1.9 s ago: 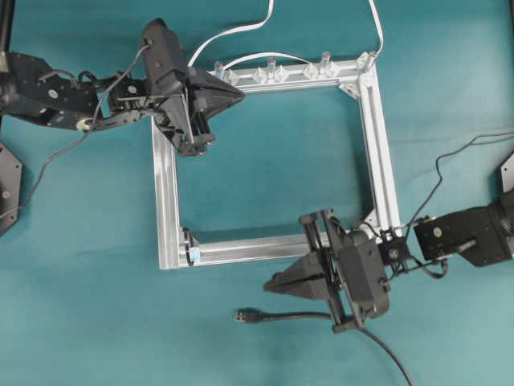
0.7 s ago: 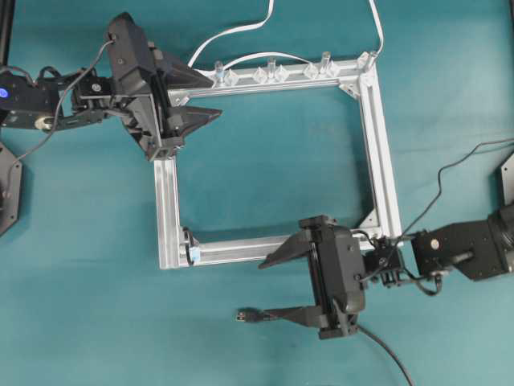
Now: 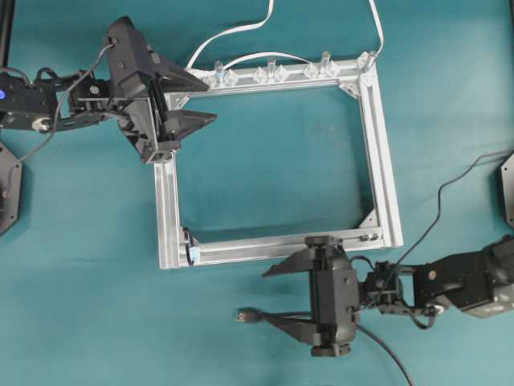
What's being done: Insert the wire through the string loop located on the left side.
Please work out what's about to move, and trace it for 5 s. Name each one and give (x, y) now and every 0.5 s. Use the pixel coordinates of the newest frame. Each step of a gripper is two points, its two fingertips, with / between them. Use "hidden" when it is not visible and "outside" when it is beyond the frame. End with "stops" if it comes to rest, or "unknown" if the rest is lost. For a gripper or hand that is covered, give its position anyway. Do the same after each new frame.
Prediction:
black USB cable: (328, 318) (328, 318) (328, 318) (328, 318) (328, 318) (328, 322) (328, 324) (339, 310) (343, 306) (344, 300) (348, 289)
robot's left gripper: (205, 82)/(217, 121) (201, 88)/(212, 126) (201, 89)/(212, 127) (203, 96)/(213, 134) (203, 96)/(213, 134) (203, 96)/(213, 134) (203, 96)/(213, 135) (203, 97)/(213, 135) (201, 96)/(211, 134) (202, 102)/(211, 141) (203, 105)/(212, 144)
robot's right gripper: (266, 327)/(266, 276) (263, 338)/(261, 287) (276, 349)/(273, 299) (272, 339)/(272, 290) (270, 338)/(270, 301) (272, 326)/(272, 318) (272, 326)/(272, 318) (272, 309)/(272, 301) (273, 310)/(272, 302) (268, 302)/(267, 294) (263, 280)/(262, 272)

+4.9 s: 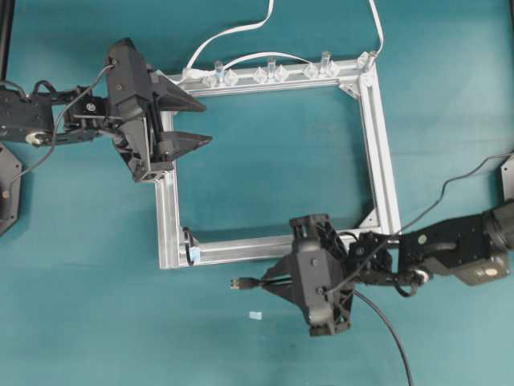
black USB cable: (347, 293) (350, 281) (354, 269) (352, 263) (348, 261) (343, 260) (328, 260) (317, 265) (315, 269) stops
robot's left gripper: (202, 104)/(211, 143) (203, 107)/(212, 146) (202, 108)/(210, 147) (201, 109)/(209, 148) (201, 109)/(209, 148) (189, 112)/(196, 151) (150, 115)/(157, 155) (127, 121)/(133, 161) (103, 124)/(107, 165) (100, 134)/(102, 175) (105, 177)/(100, 219)
robot's right gripper: (264, 287)/(263, 279) (258, 261)/(257, 253) (253, 247)/(252, 240) (253, 247)/(251, 239) (252, 246)/(251, 238) (244, 246)/(243, 238) (218, 247)/(217, 239) (199, 247)/(198, 240) (191, 248)/(190, 240) stops

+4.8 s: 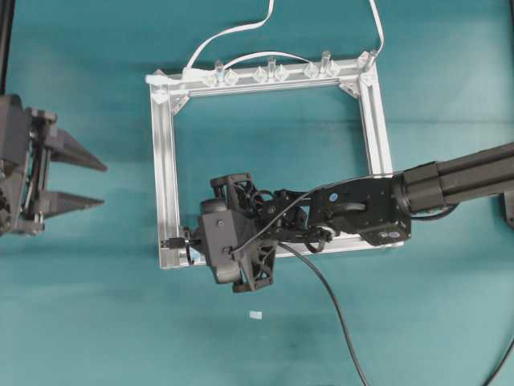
black USB cable: (315, 269) (315, 269) (315, 269) (315, 269) (315, 269) (315, 269) (315, 269) (316, 271) (313, 284) (309, 301) (305, 319)
robot's left gripper: (104, 166)/(100, 207) (111, 178)/(106, 220) (150, 206)/(142, 250) (173, 215)/(166, 267) (178, 220)/(171, 270) (178, 237)/(175, 254) (177, 237)/(175, 254) (179, 238)/(177, 254) (176, 237)/(174, 253) (146, 231)/(143, 247) (121, 225)/(119, 242)
robot's right gripper: (191, 248)/(190, 240) (190, 248)/(190, 240) (190, 248)/(190, 240) (190, 248)/(190, 240) (190, 248)/(189, 240) (189, 247)/(189, 239) (187, 246)/(187, 238) (190, 270)/(185, 215) stops

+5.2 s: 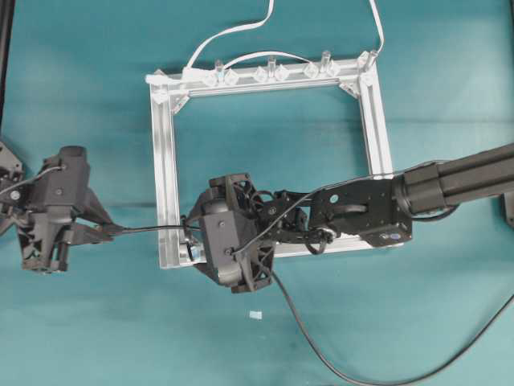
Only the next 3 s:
robot's left gripper: (111, 224)/(109, 240) (100, 228)/(97, 244) (99, 228)/(96, 245) (98, 213)/(90, 260) (98, 213)/(90, 260) (94, 211)/(84, 259) (92, 211)/(82, 259)
robot's right gripper: (190, 270)/(185, 215) (190, 270)/(185, 215) (190, 270)/(185, 215) (190, 270)/(185, 215) (190, 270)/(185, 215) (221, 264)/(216, 210) (227, 259)/(222, 205)

